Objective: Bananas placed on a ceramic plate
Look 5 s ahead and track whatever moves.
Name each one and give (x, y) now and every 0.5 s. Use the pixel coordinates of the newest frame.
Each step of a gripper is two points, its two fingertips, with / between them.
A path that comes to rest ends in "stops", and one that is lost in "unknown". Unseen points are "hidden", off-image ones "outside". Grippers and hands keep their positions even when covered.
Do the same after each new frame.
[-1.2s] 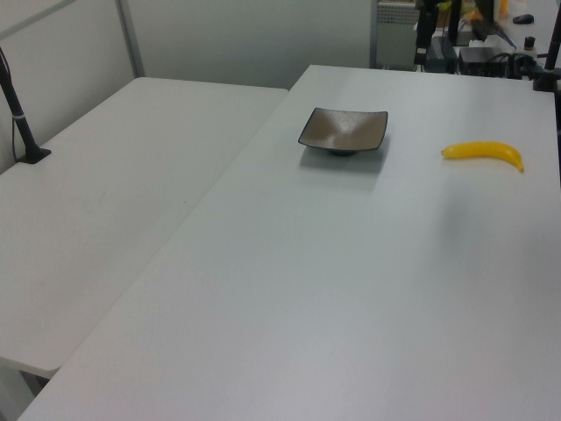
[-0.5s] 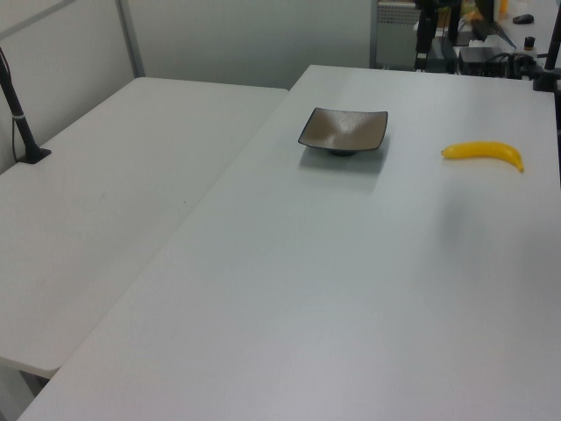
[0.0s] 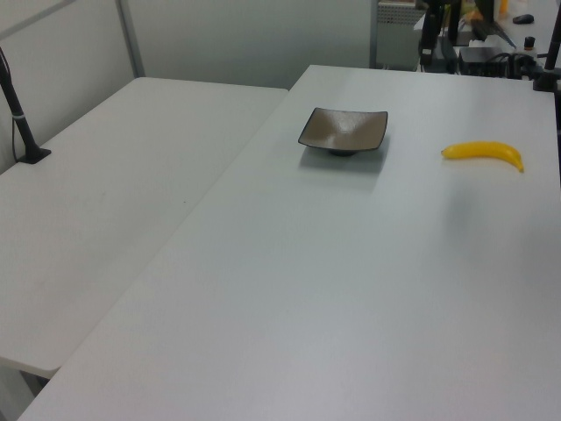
yellow banana: (485, 152) (485, 152) (485, 152) (485, 152) (485, 152) (485, 152) (485, 152) (485, 152) (484, 152) (481, 148) (479, 128)
gripper: (430, 49)/(424, 65) (447, 51)/(439, 66) (471, 60)/(468, 74) (485, 81)/(485, 96) (481, 109)/(481, 125) (481, 129)/(481, 145) (482, 139)/(481, 155) (483, 141)/(483, 157) (483, 146)/(483, 158) (483, 151)/(483, 157) (480, 131)/(480, 136)

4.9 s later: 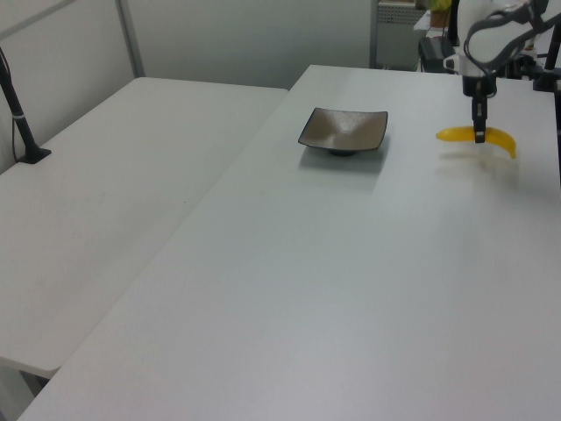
yellow banana: (479, 137) (469, 82) (438, 42) (395, 46) (365, 72) (351, 98) (350, 109) (345, 120) (340, 128) stops
gripper: (480, 138)/(480, 144) (473, 82)/(473, 88) (444, 46)/(443, 50) (396, 47)/(393, 49) (367, 79)/(362, 82) (353, 103)/(348, 105) (353, 117)/(348, 119) (354, 116)/(347, 119) (359, 103)/(345, 109) (385, 73)/(372, 80) (449, 27)/(441, 33)

